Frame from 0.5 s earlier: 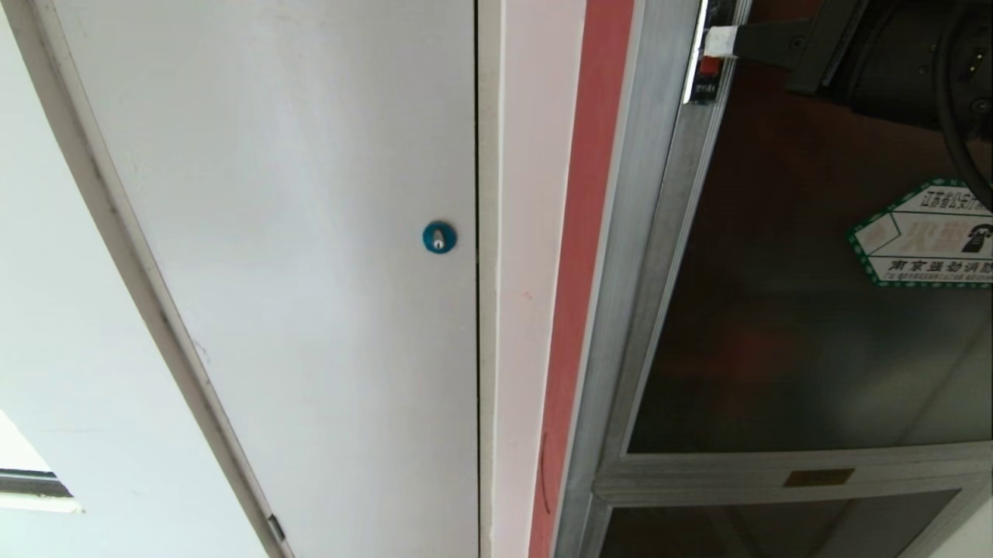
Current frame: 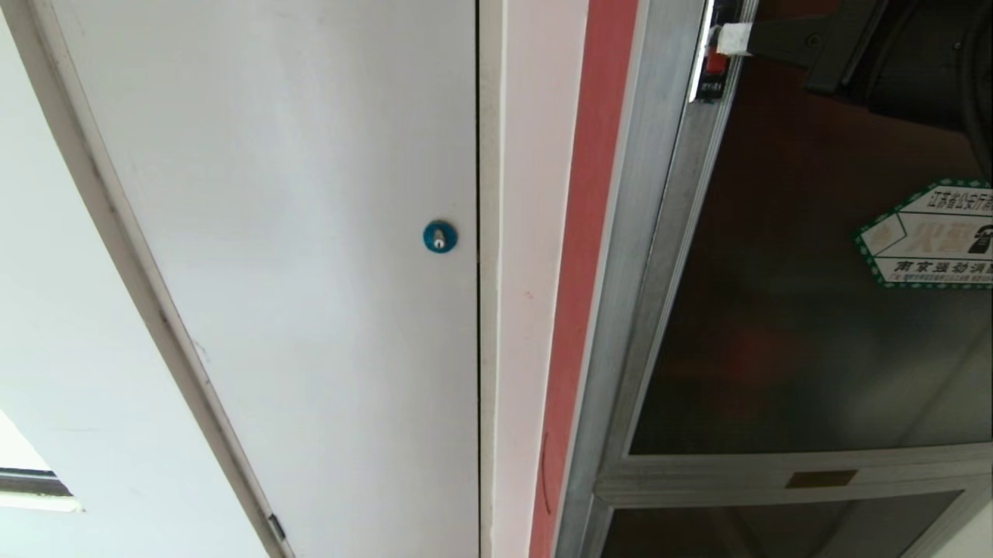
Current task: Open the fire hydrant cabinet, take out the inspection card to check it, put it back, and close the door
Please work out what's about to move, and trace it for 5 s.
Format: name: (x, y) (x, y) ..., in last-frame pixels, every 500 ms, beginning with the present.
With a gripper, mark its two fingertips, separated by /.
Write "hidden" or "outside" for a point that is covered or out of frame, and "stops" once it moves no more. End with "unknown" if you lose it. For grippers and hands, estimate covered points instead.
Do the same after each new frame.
right gripper: (720, 37)/(722, 42) (823, 33)/(823, 39) (927, 29)/(925, 37) outside outside outside outside outside outside outside outside

